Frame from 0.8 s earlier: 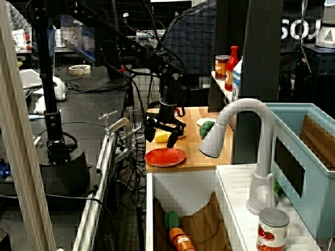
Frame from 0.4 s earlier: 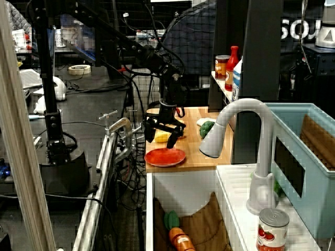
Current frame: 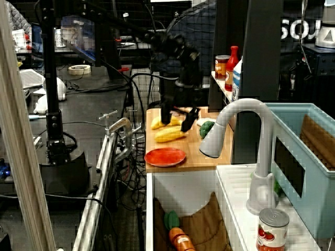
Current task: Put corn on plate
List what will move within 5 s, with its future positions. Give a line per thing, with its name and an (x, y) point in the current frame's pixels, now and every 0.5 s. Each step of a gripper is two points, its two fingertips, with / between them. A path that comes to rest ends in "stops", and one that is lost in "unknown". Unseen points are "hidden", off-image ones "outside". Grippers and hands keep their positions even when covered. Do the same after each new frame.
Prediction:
yellow corn cob: (170, 134) (170, 134) (170, 134) (170, 134) (170, 134) (170, 134) (170, 133) (174, 126) (172, 109) (155, 123) (138, 147)
black robot gripper: (166, 124)/(184, 131) (165, 116)/(182, 121) (164, 112)/(180, 116) (166, 116)/(180, 121) (167, 120)/(180, 126) (167, 127)/(179, 135) (167, 132)/(179, 142) (170, 125)/(182, 133) (170, 109)/(184, 116) (154, 122)/(166, 131) (136, 145)/(148, 155)

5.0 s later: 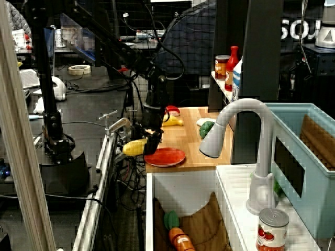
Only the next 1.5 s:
yellow corn cob: (138, 147) (160, 149) (165, 153) (164, 155)
black robot gripper: (136, 145)/(148, 155) (156, 147)/(170, 157) (160, 149)/(176, 158) (160, 150)/(176, 158)

